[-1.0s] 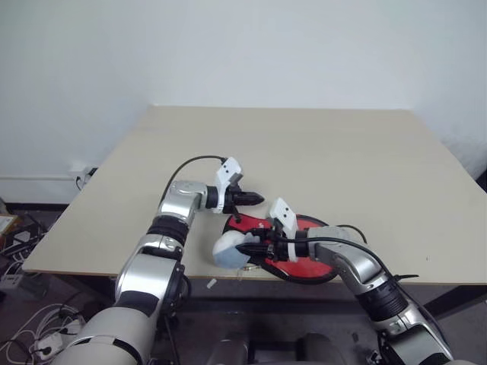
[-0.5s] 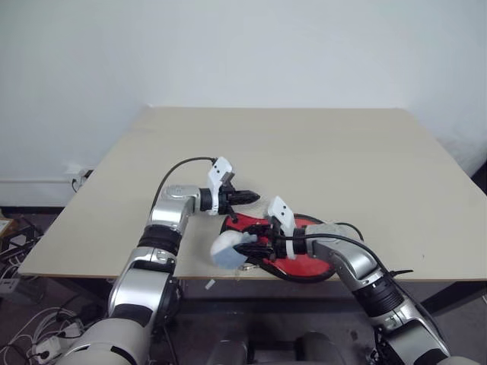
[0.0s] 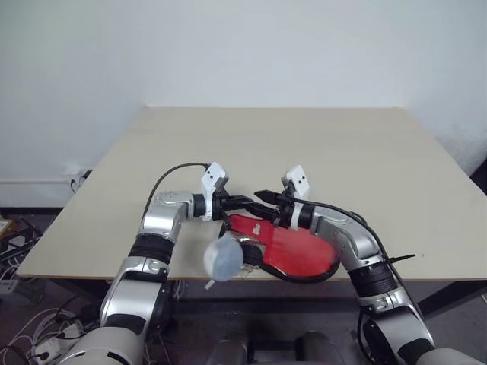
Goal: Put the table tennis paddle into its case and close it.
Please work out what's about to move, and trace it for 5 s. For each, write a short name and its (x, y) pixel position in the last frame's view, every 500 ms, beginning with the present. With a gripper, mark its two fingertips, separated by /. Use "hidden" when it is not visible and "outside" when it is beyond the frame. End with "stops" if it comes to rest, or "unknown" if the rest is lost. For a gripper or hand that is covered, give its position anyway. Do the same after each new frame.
red and black paddle case: (281, 247) (280, 247) (279, 247) (279, 247) (280, 247) (280, 246) (280, 246) (288, 234) (301, 213) stops
blue and white plush keychain: (224, 259) (239, 287) (252, 299) (251, 298) (253, 298) (253, 297) (253, 297) (264, 274) (284, 236) (279, 237) (279, 237)
left gripper: (254, 202)/(253, 200) (257, 216)/(255, 214) (259, 226)/(258, 224) (259, 229)/(257, 227) (240, 224)/(238, 221) (236, 225)/(234, 223) (240, 226)/(239, 224) (245, 227)/(243, 225) (250, 229)/(248, 226) (275, 214)/(275, 210) (282, 233)/(278, 208)
right gripper: (245, 207)/(254, 193) (259, 212)/(270, 199) (271, 215)/(282, 203) (282, 212)/(293, 201) (306, 215)/(317, 204) (317, 227)/(328, 218) (321, 227)/(326, 222) (328, 216)/(332, 212) (339, 199)/(341, 194) (331, 200)/(333, 196) (323, 186)/(336, 179)

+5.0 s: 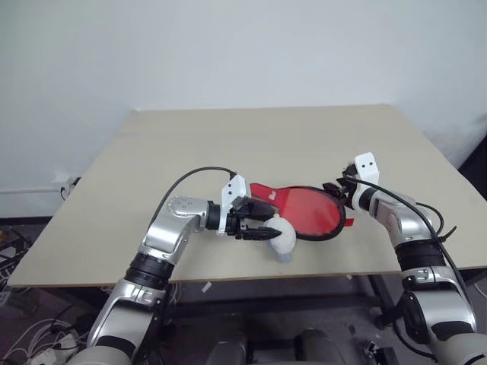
red and black paddle case: (298, 211) (298, 211) (297, 212) (296, 212) (293, 212) (285, 212) (276, 211) (267, 211) (257, 210) stops
blue and white plush keychain: (279, 237) (279, 236) (271, 232) (263, 227) (252, 223) (233, 220) (213, 216) (194, 213) (180, 205) (171, 198) (177, 192)
left gripper: (282, 233)/(278, 208) (284, 247)/(277, 214) (275, 240)/(269, 214) (265, 232)/(261, 213) (252, 225)/(249, 213) (233, 222)/(230, 210) (213, 218)/(210, 207) (195, 214)/(192, 204) (181, 206)/(178, 196) (170, 197)/(168, 188) (180, 181)/(174, 181)
right gripper: (323, 186)/(336, 179) (306, 197)/(318, 190) (305, 201)/(317, 194) (304, 205)/(316, 199) (302, 209)/(314, 203) (300, 212)/(312, 205) (297, 215)/(309, 207) (294, 217)/(306, 209) (294, 218)/(305, 210) (297, 216)/(308, 209) (298, 213)/(309, 206)

